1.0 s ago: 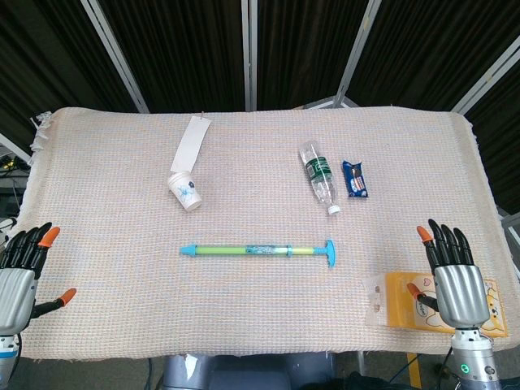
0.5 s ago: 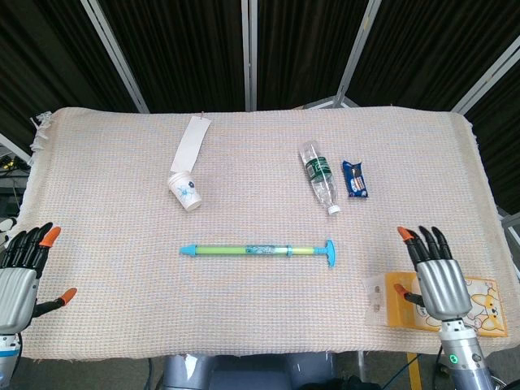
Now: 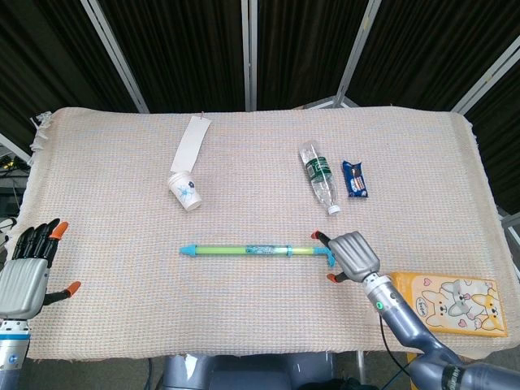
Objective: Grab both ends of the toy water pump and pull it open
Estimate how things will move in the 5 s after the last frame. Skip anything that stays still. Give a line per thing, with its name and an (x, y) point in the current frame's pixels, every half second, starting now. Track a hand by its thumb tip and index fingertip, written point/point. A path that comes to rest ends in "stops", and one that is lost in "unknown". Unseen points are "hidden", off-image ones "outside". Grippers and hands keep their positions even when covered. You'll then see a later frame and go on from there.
green and blue toy water pump: (258, 250) (258, 250) (258, 250) (258, 250) (257, 250) (256, 249) (256, 249) (257, 248) (258, 248) (258, 243) (259, 236)
left robot hand: (79, 283)/(66, 223) (80, 281)/(68, 222) (80, 280)/(68, 221) (85, 278)/(74, 219) (111, 270)/(106, 219) (176, 261)/(183, 232) (200, 261)/(209, 235) (203, 257)/(212, 238) (206, 255)/(212, 241) (202, 248)/(206, 236) (177, 242)/(180, 230)
right robot hand: (328, 276)/(313, 236) (310, 259)/(304, 239) (316, 258)/(313, 244) (317, 257)/(314, 246) (317, 256)/(314, 246) (316, 254)/(314, 244) (316, 253)/(314, 244) (318, 253)/(316, 244) (318, 253)/(317, 244) (321, 249)/(321, 240) (342, 241)/(342, 233)

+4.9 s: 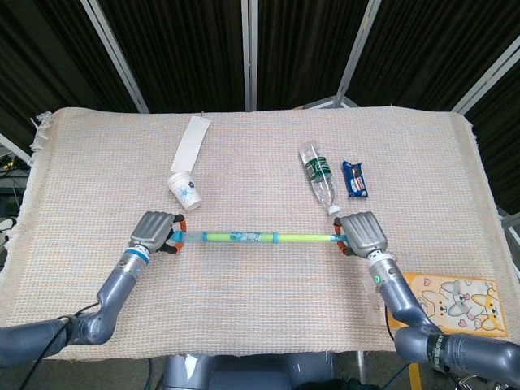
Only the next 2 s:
green and blue toy water pump: (260, 237) (253, 233) (248, 231) (253, 236) (262, 243)
left robot hand: (182, 243)/(184, 230) (159, 241)/(161, 228) (139, 239)/(141, 225) (134, 241)/(135, 216) (119, 243)/(111, 185)
right robot hand: (338, 242)/(338, 234) (356, 236)/(356, 228) (365, 235)/(366, 227) (370, 241)/(365, 199) (385, 245)/(384, 188)

